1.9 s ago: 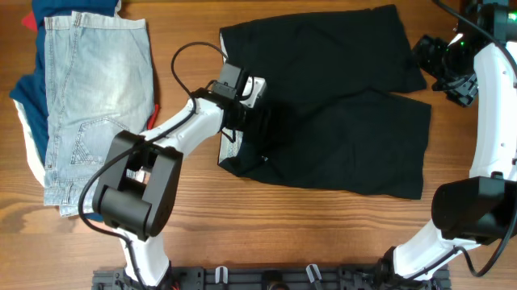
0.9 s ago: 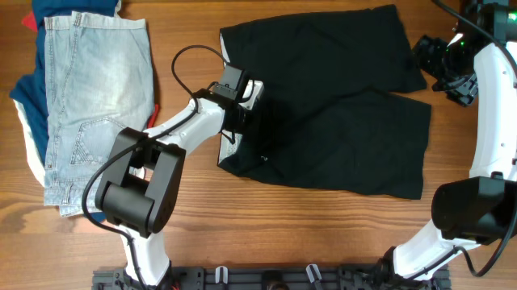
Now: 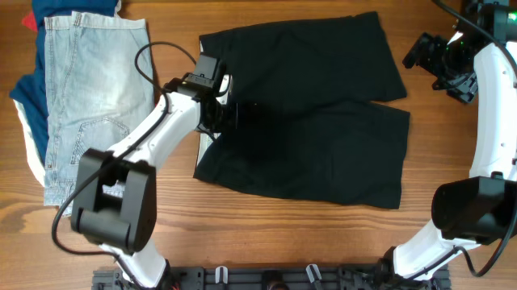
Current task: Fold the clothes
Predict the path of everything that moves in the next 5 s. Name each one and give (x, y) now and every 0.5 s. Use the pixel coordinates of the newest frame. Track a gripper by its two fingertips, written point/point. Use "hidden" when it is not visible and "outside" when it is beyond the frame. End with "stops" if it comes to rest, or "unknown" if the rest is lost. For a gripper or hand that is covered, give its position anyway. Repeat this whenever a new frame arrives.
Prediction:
black shorts: (305, 113) (300, 115) (297, 115) (297, 115) (297, 115) (297, 115) (298, 113) (299, 112) (298, 107) (295, 93) (293, 93)
robot's left gripper: (231, 120)/(231, 120) (189, 133)/(225, 123) (175, 144)/(208, 125) (194, 198)/(215, 176) (198, 191)/(214, 168) (204, 172)/(204, 172) (204, 163)/(204, 163) (204, 163)/(204, 163) (204, 163)/(204, 163) (196, 143)/(196, 143) (191, 144)/(191, 144)
robot's right gripper: (411, 66)/(450, 91) (411, 67)/(450, 91) (401, 88)/(440, 113) (371, 140)/(404, 162) (347, 136)/(384, 152) (346, 142)/(381, 159) (351, 174)/(385, 199) (349, 191)/(376, 217) (359, 200)/(359, 200) (382, 129)/(382, 129) (396, 115)/(397, 116)

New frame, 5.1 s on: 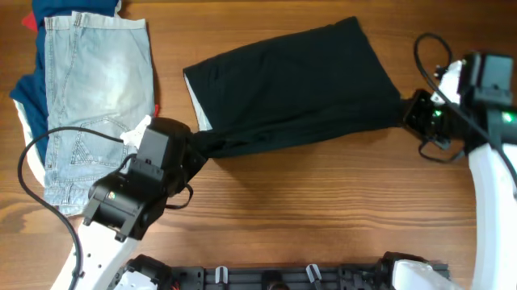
robot's left gripper: (192, 147)/(192, 147) (197, 140)/(197, 140) (200, 117)/(200, 117) (189, 82)/(189, 82) (172, 91)/(194, 62) (178, 86)/(208, 63) (209, 90)/(229, 81) (221, 98)/(242, 89) (221, 99)/(243, 90) (218, 101)/(247, 89) (217, 105)/(245, 89)
robot's right gripper: (402, 116)/(403, 117) (408, 93)/(408, 93) (380, 60)/(382, 61) (366, 56)/(367, 56) (358, 41)/(382, 48) (348, 36)/(376, 43) (345, 59)/(351, 59) (344, 50)/(346, 50) (349, 19)/(354, 20) (337, 54)/(364, 58) (339, 101)/(339, 101)

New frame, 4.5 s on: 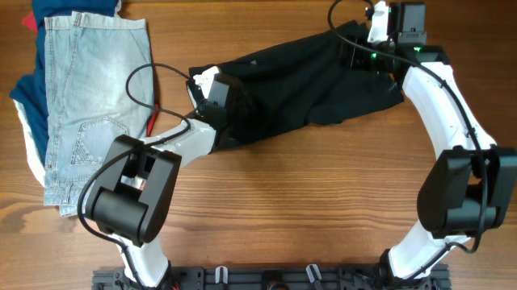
black shorts: (294, 88) (293, 89) (291, 89) (289, 91) (287, 94) (286, 95) (286, 95) (285, 98) (283, 102) (269, 98) (246, 89)
robot's left gripper: (218, 101)/(247, 89) (217, 105)/(245, 89) (217, 106)/(245, 90) (217, 106)/(243, 91) (196, 131)/(224, 111) (181, 148)/(198, 125) (179, 139)/(206, 118) (194, 108)/(205, 103) (200, 112)/(200, 112) (169, 96)/(170, 96) (160, 58)/(160, 58)
robot's right gripper: (337, 54)/(364, 58) (339, 101)/(339, 101) (355, 101)/(355, 101) (390, 85)/(393, 86) (380, 31)/(403, 34) (335, 59)/(352, 58) (334, 69)/(351, 68) (336, 69)/(353, 68) (335, 69)/(351, 68) (332, 43)/(349, 41) (331, 54)/(331, 54)

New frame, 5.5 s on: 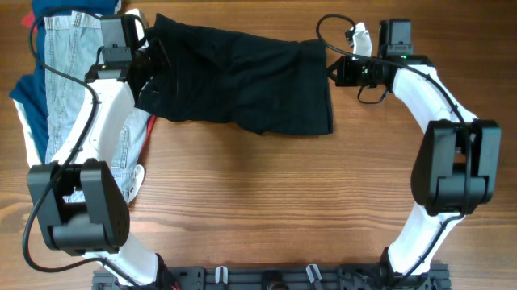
black shorts: (238, 79) (239, 80) (260, 82) (277, 82) (283, 83) (282, 84) (281, 84) (279, 84) (279, 84) (284, 72) (349, 57)
robot's left gripper: (157, 47)/(158, 47) (165, 47)/(165, 47) (215, 48)/(215, 48) (282, 46)/(283, 46) (298, 47)/(299, 47) (293, 53)/(326, 47) (258, 56)/(292, 46) (179, 101)/(212, 83) (167, 103)/(200, 85) stops
robot's right gripper: (328, 72)/(328, 72) (321, 88)/(322, 88) (321, 89)/(321, 89) (321, 89)/(321, 89) (321, 89)/(321, 89) (316, 85)/(319, 86) (341, 66)/(360, 72) (308, 84)/(333, 83) (312, 86)/(324, 85) (314, 72)/(315, 72) (405, 70)/(406, 71)

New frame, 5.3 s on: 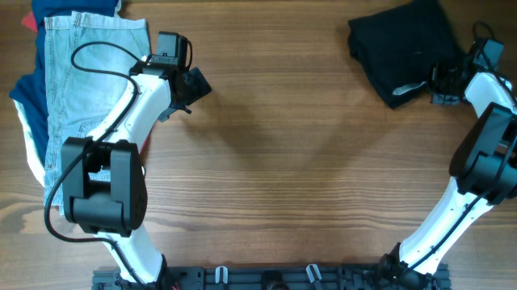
black shorts: (405, 50) (411, 48) (419, 43) stops
robot's left gripper: (167, 103)/(200, 85) (167, 101)/(200, 82) (167, 101)/(200, 82) (167, 101)/(200, 82) (167, 101)/(200, 82) (167, 101)/(200, 82) (165, 92)/(198, 74) (113, 34)/(159, 19) (58, 99)/(106, 77) (90, 155)/(133, 138) (96, 163)/(138, 148)
robot's right gripper: (428, 84)/(428, 85) (428, 84)/(428, 85) (433, 73)/(428, 81) (427, 63)/(436, 97) outside/(455, 2) outside/(467, 3) stops

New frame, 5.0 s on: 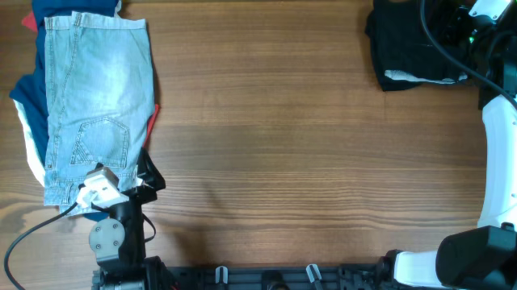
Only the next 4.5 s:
robot's right gripper: outside/(467, 5) outside/(467, 5) outside/(467, 5) outside/(466, 5) (379, 57)/(424, 53) (359, 126)/(400, 121) (351, 151)/(391, 145) (359, 152)/(401, 146) (366, 150)/(408, 147) (365, 150)/(408, 146)

